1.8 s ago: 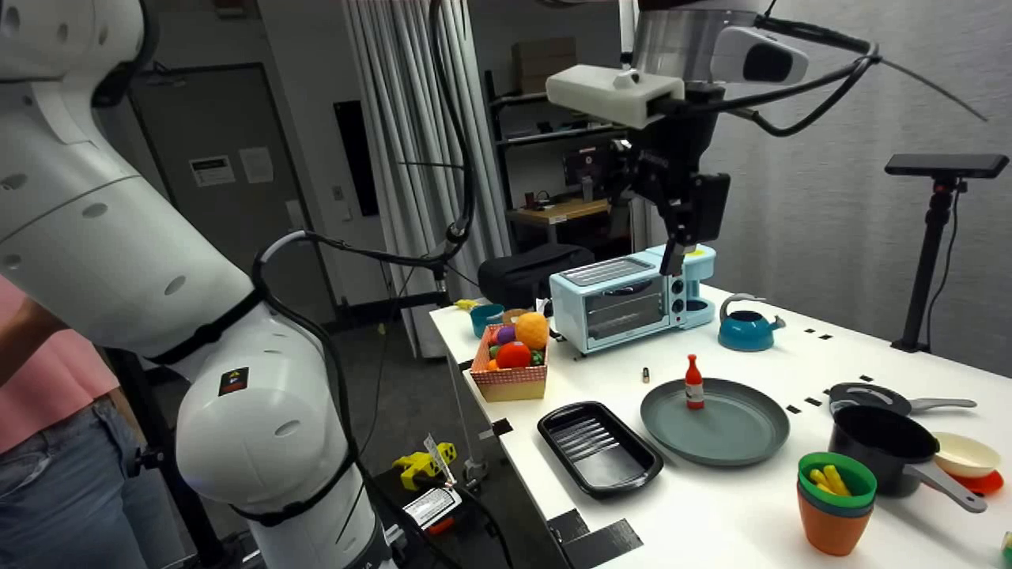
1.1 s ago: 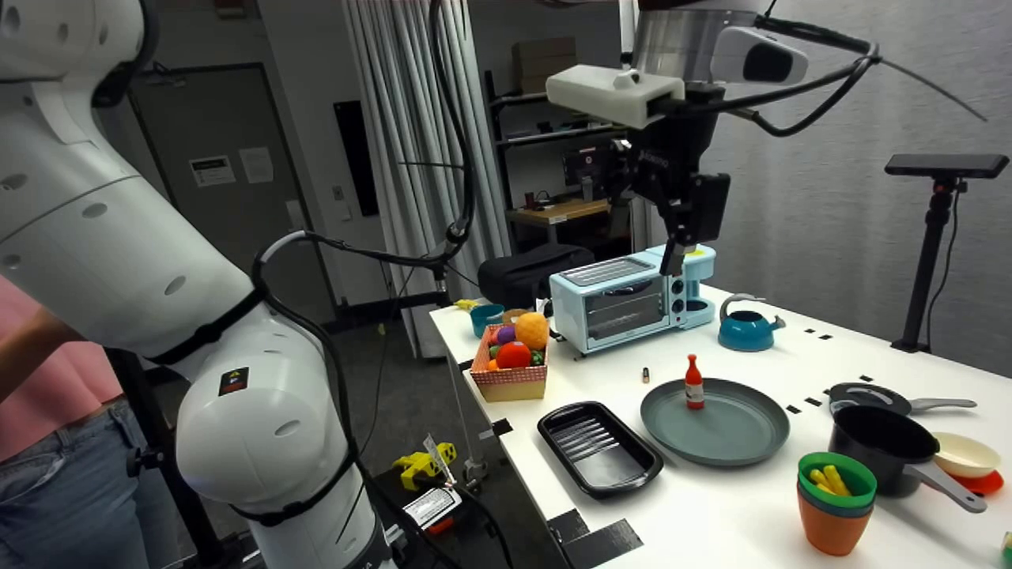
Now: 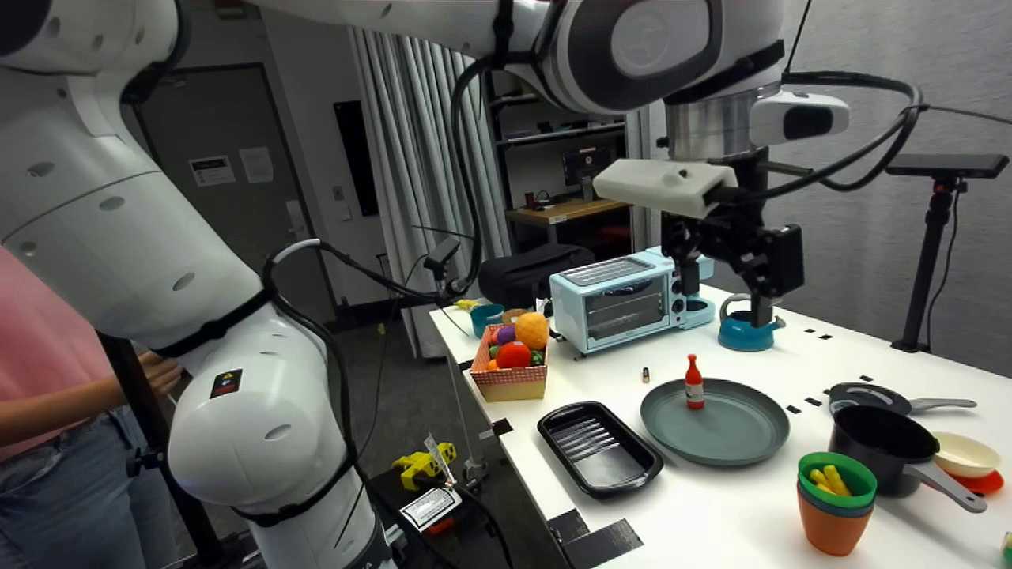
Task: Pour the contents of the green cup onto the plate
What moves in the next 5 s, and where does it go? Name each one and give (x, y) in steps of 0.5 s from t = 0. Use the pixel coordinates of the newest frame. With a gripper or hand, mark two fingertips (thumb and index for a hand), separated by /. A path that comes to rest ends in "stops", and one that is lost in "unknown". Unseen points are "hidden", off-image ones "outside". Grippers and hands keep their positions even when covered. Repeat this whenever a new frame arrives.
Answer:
white VR controller: hidden hidden (28, 332) (85, 357) (127, 381) (120, 379) (104, 373) (89, 370) (92, 368) (110, 368) (119, 342)
human hand: (163, 354)/(179, 367) (102, 334)/(124, 344) (41, 315)/(70, 321) (101, 344)/(130, 347) (149, 372)/(176, 375) (139, 370)/(168, 373) (117, 362)/(148, 369) (99, 358)/(130, 370) (102, 358)/(133, 369) (124, 362)/(153, 366) (134, 334)/(162, 336)
gripper: (756, 322)/(691, 294) (827, 357)/(750, 328) (826, 354)/(749, 326) (813, 388)/(740, 356) (825, 433)/(753, 398) (855, 466)/(780, 427) (871, 475)/(793, 434) (868, 483)/(790, 444) (869, 507)/(792, 467) (872, 517)/(795, 479) (871, 512)/(804, 479)

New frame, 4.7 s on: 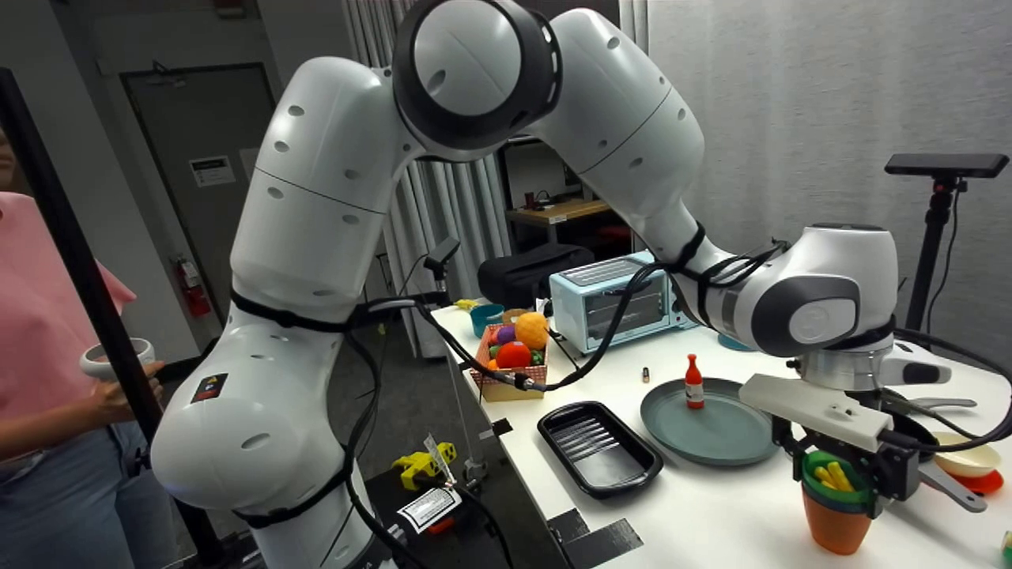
stacked green, blue and orange cups: (840, 501) (844, 495) (817, 454) (793, 422) (769, 390) (773, 376) (782, 366) (791, 353) (799, 333) (806, 313) (811, 294)
yellow toy fry: (840, 477) (842, 471) (811, 428) hidden hidden hidden hidden hidden hidden hidden hidden
yellow toy fry: (827, 477) (830, 473) (802, 431) hidden hidden hidden hidden hidden hidden hidden hidden
white VR controller: (119, 368) (119, 319) (128, 270) (144, 253) (159, 236) (167, 233) (173, 232) (178, 231) (174, 233) (170, 234) (166, 237)
human hand: (134, 364)/(163, 365) (133, 308)/(162, 311) (139, 261)/(168, 259) (156, 242)/(181, 242) (173, 224)/(194, 225) (181, 220)/(202, 224) (188, 219)/(208, 226) (191, 218)/(212, 228) (183, 217)/(204, 230) (176, 217)/(196, 231) (169, 217)/(189, 233)
gripper: (868, 513)/(801, 480) (876, 507)/(807, 477) (847, 455)/(783, 441) (816, 413)/(758, 416) (784, 370)/(736, 390) (812, 352)/(767, 384) (805, 346)/(767, 382) (796, 327)/(768, 367) (804, 306)/(785, 350) (800, 286)/(792, 332) (791, 269)/(793, 316)

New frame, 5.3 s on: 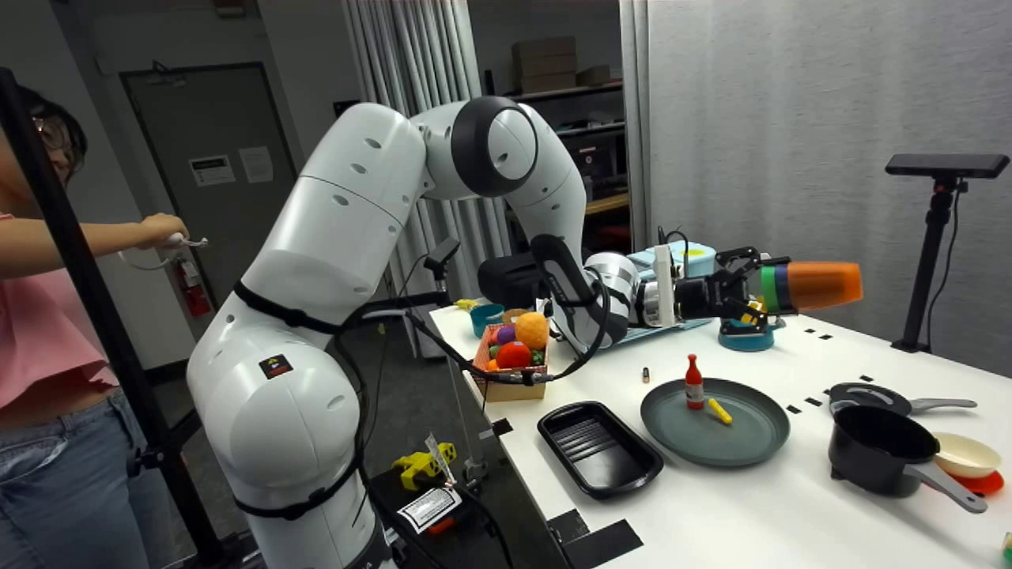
stacked green, blue and orange cups: (810, 286) (808, 281) (807, 279) (819, 271) (843, 276) (871, 290) (904, 351) (846, 408) (786, 431) (787, 455) (791, 465)
red toy ketchup bottle: (694, 384) (680, 383) (683, 407) (682, 425) stops
yellow toy fry: (719, 411) (674, 426) (665, 431) stops
yellow toy fry: (756, 310) (731, 419) (721, 447) stops
yellow toy fry: (749, 318) (745, 415) (749, 422) stops
yellow toy fry: hidden (746, 371) (758, 382) (762, 386) (762, 386) (762, 386) (762, 386) (762, 386) (762, 386) hidden hidden
white VR controller: (163, 239) (160, 237) (155, 234) (144, 221) (123, 230) (100, 250) (87, 287) (88, 304) (101, 324) (125, 337) (125, 340)
human hand: (166, 218)/(187, 234) (163, 217)/(184, 233) (159, 213)/(181, 230) (152, 201)/(176, 212) (136, 214)/(163, 220) (116, 241)/(146, 243) (103, 282)/(137, 283) (103, 293)/(136, 297) (118, 314)/(147, 316) (138, 328)/(165, 330) (139, 328)/(168, 330)
gripper: (789, 262)/(795, 309) (786, 256)/(796, 303) (782, 255)/(793, 302) (794, 246)/(805, 295) (818, 246)/(813, 300) (862, 254)/(832, 306) (927, 320)/(865, 354) (883, 402)/(813, 405) (808, 433)/(748, 417) (816, 463)/(754, 441) (821, 474)/(760, 450)

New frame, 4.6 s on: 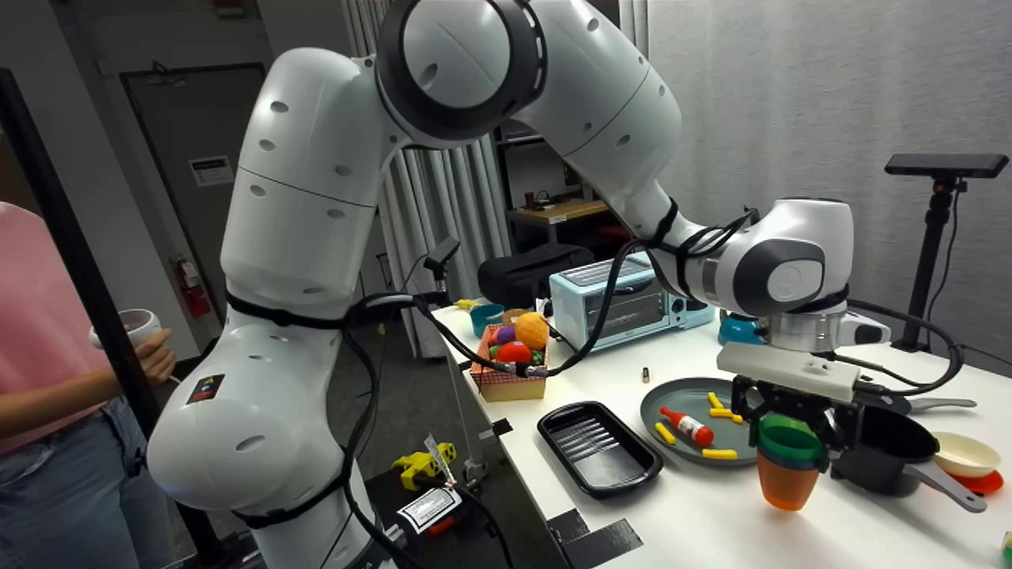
white VR controller: (130, 340) (124, 340) (106, 321) (75, 291) (65, 272) (51, 257) (36, 250) (23, 250) hidden hidden hidden
human hand: (142, 330)/(169, 332) (138, 328)/(168, 330) (121, 307)/(153, 307) (93, 275)/(125, 272) (83, 254)/(116, 250) (67, 237)/(98, 232) (52, 232)/(84, 224) (28, 235)/(54, 230) outside outside outside
gripper: (818, 468)/(756, 446) (821, 473)/(761, 449) (830, 471)/(761, 444) (821, 460)/(753, 435) (808, 429)/(741, 414) (827, 400)/(757, 400) (810, 377)/(743, 380) (781, 372)/(718, 372) stops

